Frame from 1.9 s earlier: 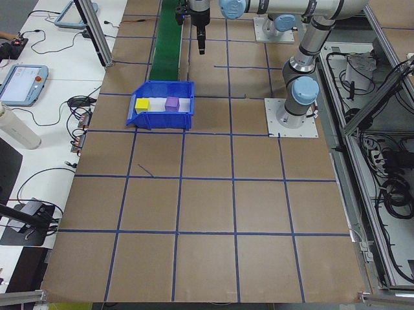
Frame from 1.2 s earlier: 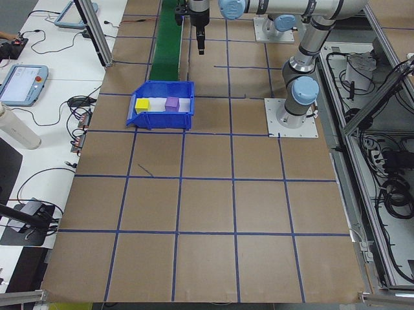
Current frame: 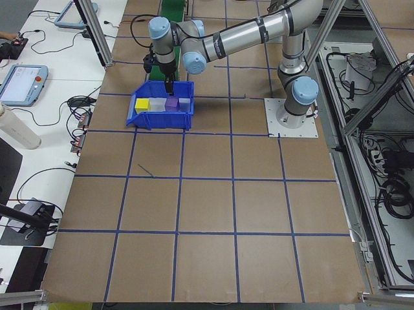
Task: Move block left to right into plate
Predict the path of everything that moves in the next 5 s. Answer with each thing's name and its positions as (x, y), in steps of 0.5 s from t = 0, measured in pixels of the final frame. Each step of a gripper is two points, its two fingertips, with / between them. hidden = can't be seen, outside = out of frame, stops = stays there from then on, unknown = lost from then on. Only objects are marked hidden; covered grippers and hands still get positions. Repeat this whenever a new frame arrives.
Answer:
purple block: (172, 105) (172, 105) (172, 105) (172, 105) (172, 105) (169, 94) (164, 76) (161, 65) (162, 64) stops
robot's left gripper: (171, 94)/(173, 81) (166, 103)/(168, 89) (167, 106)/(169, 92) (171, 110)/(172, 97) (172, 109)/(173, 104) (169, 104)/(170, 99) (164, 83)/(165, 80) (160, 63)/(161, 60) (163, 68)/(164, 64) (163, 71)/(166, 60) (161, 67)/(164, 56)

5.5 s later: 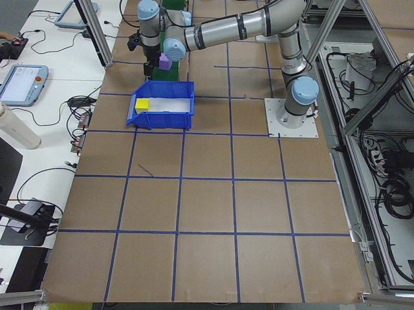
purple block: (165, 62) hidden hidden hidden (167, 45) (168, 42) (168, 38) hidden hidden hidden hidden
yellow block: (142, 106) (142, 106) (142, 106) (142, 106) (142, 106) (142, 106) (143, 105) (149, 88) (154, 69) (158, 65) (160, 65)
robot's left gripper: (150, 79)/(157, 67) (142, 99)/(155, 89) (138, 102)/(156, 99) (130, 102)/(149, 103) (129, 101)/(147, 103) (137, 105)/(150, 106) (140, 107)/(148, 107) (139, 89)/(148, 90) (151, 65)/(159, 66) (155, 69)/(167, 70) (153, 67)/(169, 68)
robot's right gripper: outside (195, 2)/outside (177, 13)/(179, 7) (163, 19)/(168, 16) (161, 25)/(167, 22) (162, 28)/(169, 25) (163, 29)/(171, 27) (164, 31)/(171, 28) (167, 36)/(169, 34) (165, 22)/(166, 20) outside

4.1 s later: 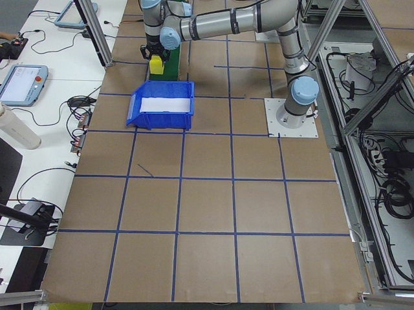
yellow block: (156, 65) (158, 65) (160, 65) (162, 64) (163, 60) (163, 56) (164, 52) (164, 48) (165, 45) (165, 41) (166, 38)
robot's left gripper: (153, 65)/(162, 66) (154, 69)/(169, 70) (154, 66)/(170, 67) (161, 52)/(179, 52) (181, 51)/(199, 47) (189, 48)/(201, 40) (188, 48)/(194, 38) (196, 49)/(196, 37) stops
robot's right gripper: (167, 35)/(168, 34) (166, 16)/(166, 14) outside outside outside outside outside outside outside outside (179, 5)/(183, 1)

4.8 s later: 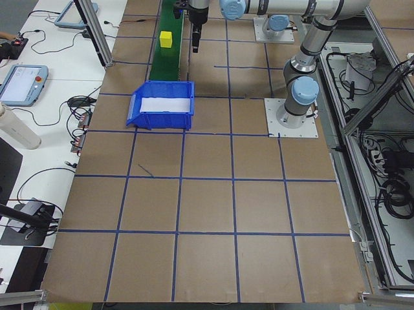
yellow block: (166, 39) (166, 36) (167, 33) (167, 28) (168, 21) (169, 14) (170, 8) hidden hidden hidden hidden
robot's right gripper: (182, 3)/outside (174, 11)/(179, 7) (171, 18)/(176, 14) (170, 21)/(175, 18) (168, 26)/(172, 23) (169, 27)/(170, 26) (174, 8)/(174, 5) outside outside outside outside

